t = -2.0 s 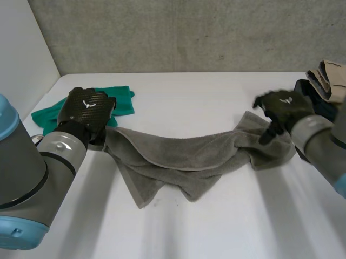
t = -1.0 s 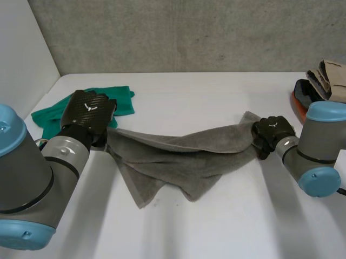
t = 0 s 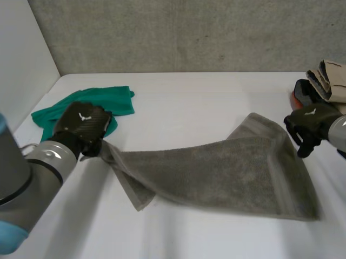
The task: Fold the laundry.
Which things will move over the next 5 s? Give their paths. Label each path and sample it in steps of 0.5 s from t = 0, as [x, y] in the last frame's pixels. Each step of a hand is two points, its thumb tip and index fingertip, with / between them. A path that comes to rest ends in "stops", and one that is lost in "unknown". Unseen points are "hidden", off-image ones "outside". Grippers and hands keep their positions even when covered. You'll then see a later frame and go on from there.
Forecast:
gray towel: [215, 170] [212, 169] [203, 162] [204, 162] [203, 154] [208, 70] [208, 113] [208, 156] [204, 159] [197, 137] [189, 114]
left robot hand: [97, 151]/[104, 140] [105, 144]/[110, 134] [105, 135]/[109, 125] [99, 144]/[104, 133] [80, 150]/[88, 136] [93, 16]/[97, 4] [90, 100]/[96, 88] [86, 184]/[96, 172] [90, 198]/[99, 186] [98, 165]/[105, 154] [106, 133]/[111, 122]
right robot hand: [301, 155]/[295, 139] [290, 179]/[271, 146] [273, 199]/[260, 166] [290, 187]/[284, 174] outside [329, 19]/[324, 5] [334, 92]/[323, 78] [340, 165]/[323, 151] [328, 180]/[311, 166] [304, 156]/[292, 143] [281, 133]/[273, 119]

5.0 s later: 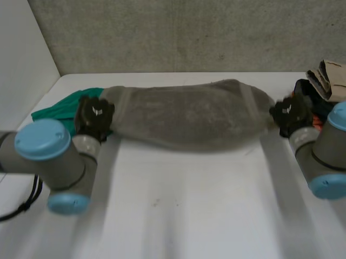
gray towel: [189, 114] [203, 150] [205, 153] [204, 147] [221, 152] [249, 158] [237, 158] [225, 158] [214, 158] [197, 161] [197, 163]
left robot hand: [106, 133]/[111, 122] [105, 166]/[113, 154] [114, 145]/[120, 134] [120, 134]/[129, 106] [120, 147]/[131, 103] [118, 156]/[130, 105] [126, 159]/[139, 110] [134, 162]/[148, 116] [143, 165]/[158, 121] [153, 148]/[164, 98] [170, 161]/[181, 113]
right robot hand: [281, 133]/[273, 119] [306, 152]/[295, 139] [297, 134]/[288, 121] [293, 144]/[280, 117] outside outside outside outside [263, 144]/[255, 129] [203, 155]/[187, 121] [227, 166]/[206, 122]

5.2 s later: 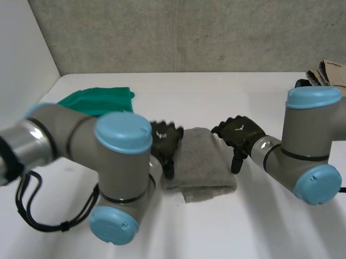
gray towel: [197, 163] [196, 164] [240, 128] [295, 84] [338, 53] [333, 76] [332, 80] stops
green towel: [84, 114] [84, 114] [84, 114] [84, 114] [84, 114] [84, 114] [84, 114] [84, 115] [89, 116] [108, 124] [124, 130]
left robot hand: [170, 177]/[181, 129] [169, 158]/[184, 106] [171, 150]/[187, 96] [174, 145]/[190, 90] [181, 144]/[199, 87] [204, 158]/[235, 94] [191, 137]/[223, 67] [80, 104]/[88, 61] [79, 116]/[85, 93] [117, 117]/[124, 83] [124, 124]/[131, 83]
right robot hand: [235, 172]/[212, 131] [218, 190]/[198, 155] outside outside outside outside outside [266, 149]/[243, 96] [272, 180]/[245, 133] [267, 173]/[243, 125] [230, 172]/[207, 121]

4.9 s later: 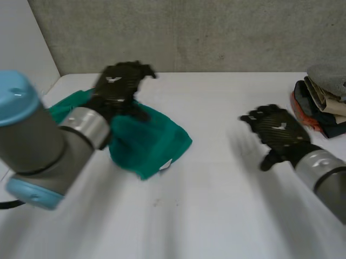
green towel: [124, 130] [124, 129] [124, 126] [147, 136] [163, 144] [154, 146] [157, 148] [166, 149] [177, 150] [207, 149] [195, 88]
left robot hand: [148, 118]/[156, 76] [84, 137]/[88, 92] [86, 145]/[89, 91] [91, 152]/[93, 119] [94, 158]/[98, 141] [94, 163]/[111, 139] [99, 148]/[118, 122] [107, 142]/[124, 116] [110, 154]/[127, 132] [103, 132]/[110, 116] [97, 49]/[103, 32]
right robot hand: [263, 168]/[241, 118] [157, 181]/[140, 139] [155, 164]/[148, 151] [201, 103]/[194, 91] [235, 71]/[227, 55] [224, 152]/[213, 115] [222, 172]/[210, 141] [230, 161]/[218, 144] [245, 160]/[234, 144] [277, 153]/[261, 139] [287, 60]/[277, 43]

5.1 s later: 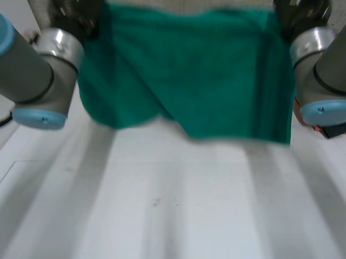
green towel: [189, 73] [192, 111] [187, 144] [187, 144] [195, 150] [189, 167] [181, 16] [192, 133] [193, 136] [194, 137] [197, 141]
left robot hand: [97, 30]/[103, 13] [111, 140]/[118, 124] [106, 159]/[126, 117] [118, 155]/[129, 143] [91, 128]/[97, 114] [83, 145]/[89, 133] [42, 5]/[47, 0] [93, 133]/[98, 119] [93, 135]/[98, 121] [93, 136]/[98, 122] [87, 151]/[93, 137]
right robot hand: [287, 37]/[279, 19] [276, 130]/[265, 114] [279, 164]/[268, 148] [276, 168]/[265, 152] [316, 161]/[300, 146] [316, 161]/[301, 147] [322, 15]/[317, 3] [280, 152]/[273, 137] [280, 172]/[268, 147] [282, 178]/[268, 152] [295, 170]/[283, 152]

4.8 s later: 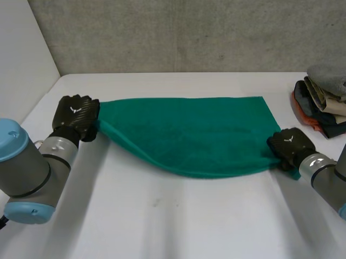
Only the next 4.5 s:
green towel: [194, 135] [203, 151] [195, 149] [188, 134] [190, 134] [192, 136] [195, 138] [226, 165] [209, 175] [190, 176]
left robot hand: [93, 136]/[98, 122] [78, 173]/[85, 159] [87, 158]/[93, 146] [95, 115]/[99, 92] [98, 114]/[101, 77] [96, 133]/[100, 108] [94, 153]/[100, 139] [82, 171]/[92, 131] [80, 171]/[90, 120] [135, 174]/[151, 122]
right robot hand: [283, 167]/[272, 151] [312, 174]/[298, 154] [304, 163]/[290, 146] [283, 111]/[277, 89] [286, 109]/[281, 73] [293, 127]/[286, 102] [300, 144]/[291, 130] outside [144, 190]/[135, 177] [195, 194]/[175, 159]

